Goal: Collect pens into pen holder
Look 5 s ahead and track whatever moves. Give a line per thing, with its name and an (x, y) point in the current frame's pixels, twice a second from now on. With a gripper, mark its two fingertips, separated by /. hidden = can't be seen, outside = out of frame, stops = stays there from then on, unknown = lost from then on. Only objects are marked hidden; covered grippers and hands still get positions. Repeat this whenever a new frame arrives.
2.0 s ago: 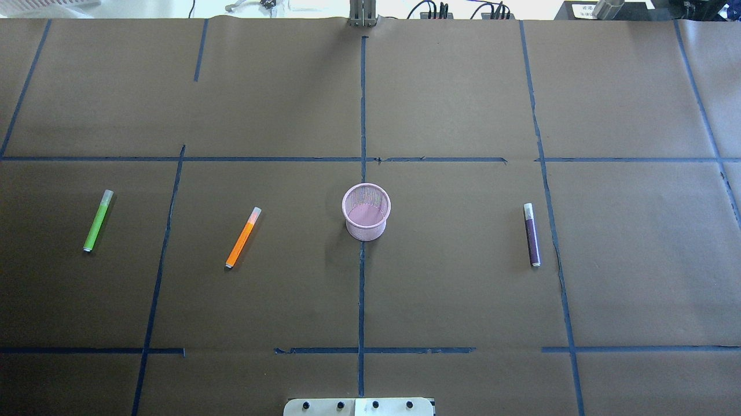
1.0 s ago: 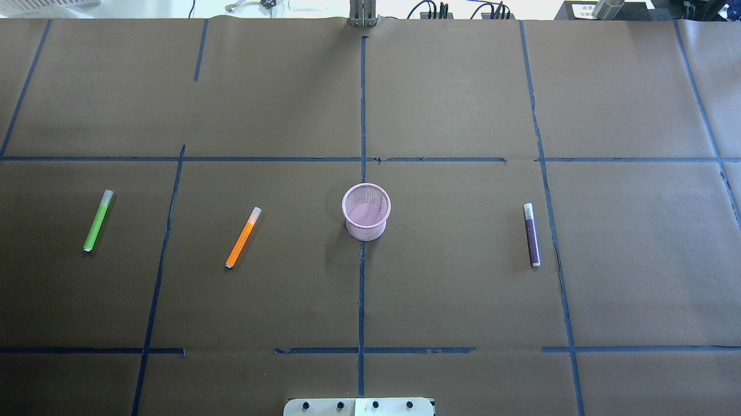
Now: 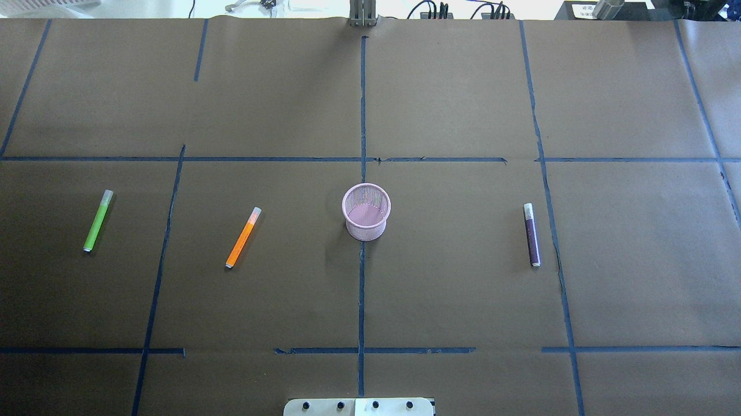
green highlighter pen: (98, 222) (98, 222) (98, 222) (98, 222) (98, 222) (98, 222) (98, 222) (98, 222) (105, 217) (115, 208) (132, 195)
robot's left gripper: outside outside/(0, 196) (21, 192)/(58, 204) (56, 198)/(92, 209) (70, 203)/(109, 209) (79, 202)/(115, 208) (84, 203)/(116, 209) (92, 206)/(115, 211) (101, 210)/(112, 212) (110, 205)/(118, 206) (138, 182)/(145, 185)

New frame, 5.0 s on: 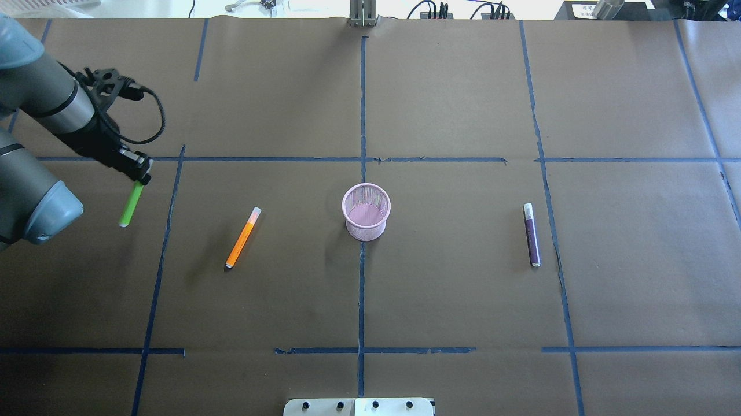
green highlighter pen: (135, 193) (220, 180) (313, 166) (358, 175) (367, 187) hidden hidden (362, 209) stops
robot's left gripper: (143, 179)/(150, 182) (227, 165)/(234, 169) (316, 150)/(324, 155) (357, 156)/(366, 161) (366, 169)/(375, 174) (354, 172)/(387, 190) (349, 165)/(397, 180) (341, 155)/(390, 161) (330, 157)/(378, 162) stops

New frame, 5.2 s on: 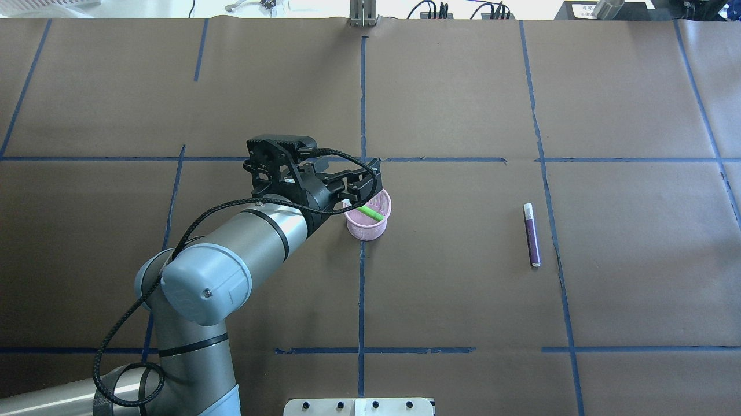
yellow highlighter pen: hidden hidden hidden hidden hidden hidden hidden (629, 183) (565, 185) (459, 190) (400, 185)
robot's left gripper: (329, 161)/(376, 165) (329, 160)/(377, 163) (330, 158)/(377, 162) (328, 159)/(376, 163) (325, 161)/(372, 165) (323, 161)/(371, 165) (316, 164)/(363, 168) (309, 168)/(355, 173) (306, 170)/(352, 175) (291, 165)/(336, 172) (243, 145)/(285, 152)
robot's right gripper: outside outside outside outside outside outside (732, 183)/(740, 182) (648, 174)/(655, 172) (550, 157)/(558, 156) (438, 170)/(447, 171) (395, 173)/(404, 174)

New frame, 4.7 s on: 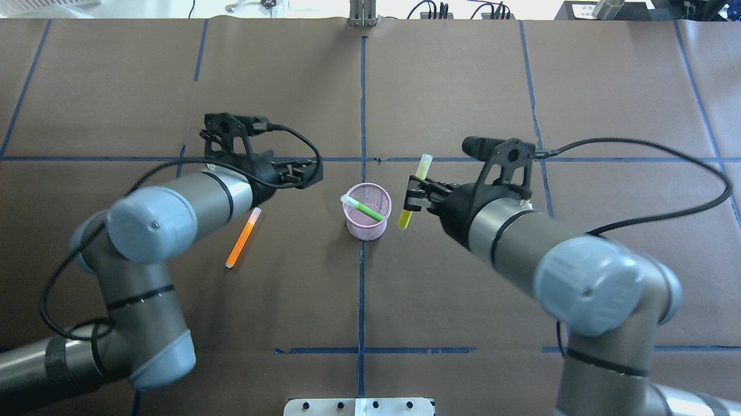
yellow highlighter pen: (415, 192) (389, 180) (374, 179) (363, 208) stops
robot's left gripper: (273, 156)/(317, 161) (228, 145)/(270, 154) (214, 142)/(255, 154) (210, 145)/(251, 156) (204, 160)/(246, 171) (202, 183)/(241, 198) (205, 202)/(245, 216) (218, 205)/(255, 220) (221, 207)/(253, 223) (229, 214)/(253, 226) (233, 223)/(254, 233)
robot's right gripper: (412, 179)/(421, 180) (390, 167)/(399, 168) (377, 163)/(387, 164) (369, 174)/(393, 177) (368, 168)/(415, 175) (422, 159)/(467, 171) (472, 170)/(517, 181) (491, 174)/(537, 184) stops

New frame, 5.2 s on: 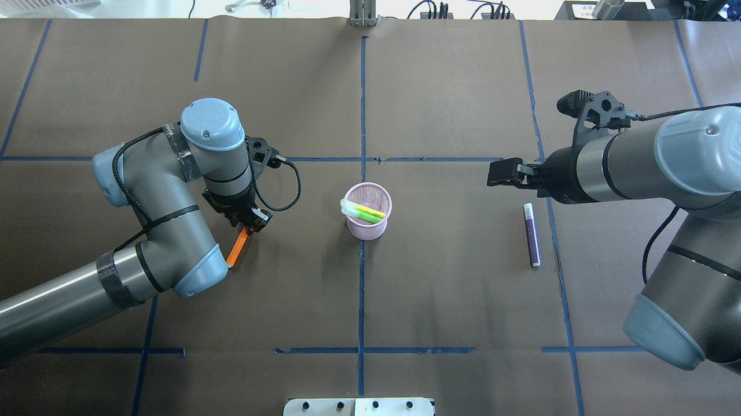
orange highlighter pen: (242, 238) (241, 236) (278, 199) (309, 190) (340, 180) (355, 182) (361, 191) (367, 200) stops
robot's left gripper: (235, 224)/(253, 234) (245, 225)/(251, 228) (278, 190)/(285, 192) (314, 143)/(322, 143) (342, 158)/(350, 158) (349, 170)/(358, 169) (356, 175)/(367, 174) (342, 178)/(388, 172) (330, 168)/(378, 162) (323, 167)/(372, 163) (321, 171)/(369, 167)
robot's right gripper: (490, 180)/(536, 191) (490, 180)/(536, 191) (500, 178)/(546, 189) (530, 179)/(576, 191) (543, 183)/(589, 192) (544, 184)/(590, 193) (544, 185)/(590, 193) (544, 188)/(589, 197) (526, 200)/(569, 208) (504, 215)/(546, 222) (511, 219)/(552, 221)

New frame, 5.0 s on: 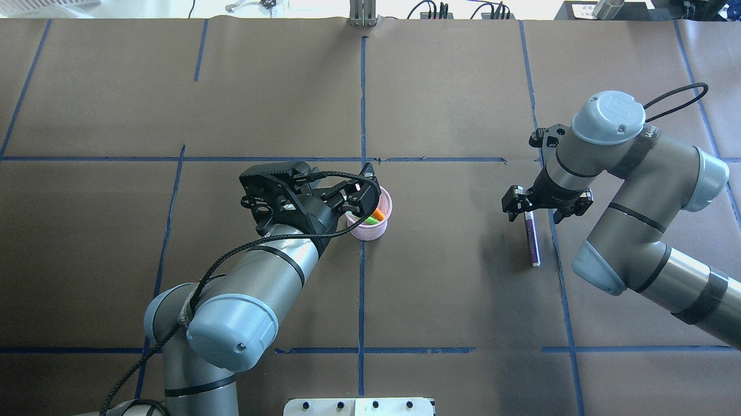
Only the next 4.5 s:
purple highlighter pen: (531, 235) (531, 235) (531, 235) (532, 235) (530, 235) (505, 225) (455, 204) (416, 194) (395, 182) (382, 177)
robot's left gripper: (321, 172)/(369, 168) (321, 173)/(369, 169) (321, 173)/(369, 169) (321, 172)/(369, 169) (320, 171)/(369, 167) (318, 167)/(367, 165) (293, 165)/(341, 173) (270, 168)/(316, 177) (249, 184)/(293, 194) (237, 192)/(280, 202)
robot's right gripper: (512, 219)/(553, 221) (515, 220)/(553, 222) (524, 224)/(545, 225) (522, 226)/(542, 227) (526, 229)/(534, 230) (500, 217)/(508, 218) (448, 189)/(457, 190) (409, 185)/(418, 186) (396, 174)/(405, 176) (382, 159)/(391, 162)

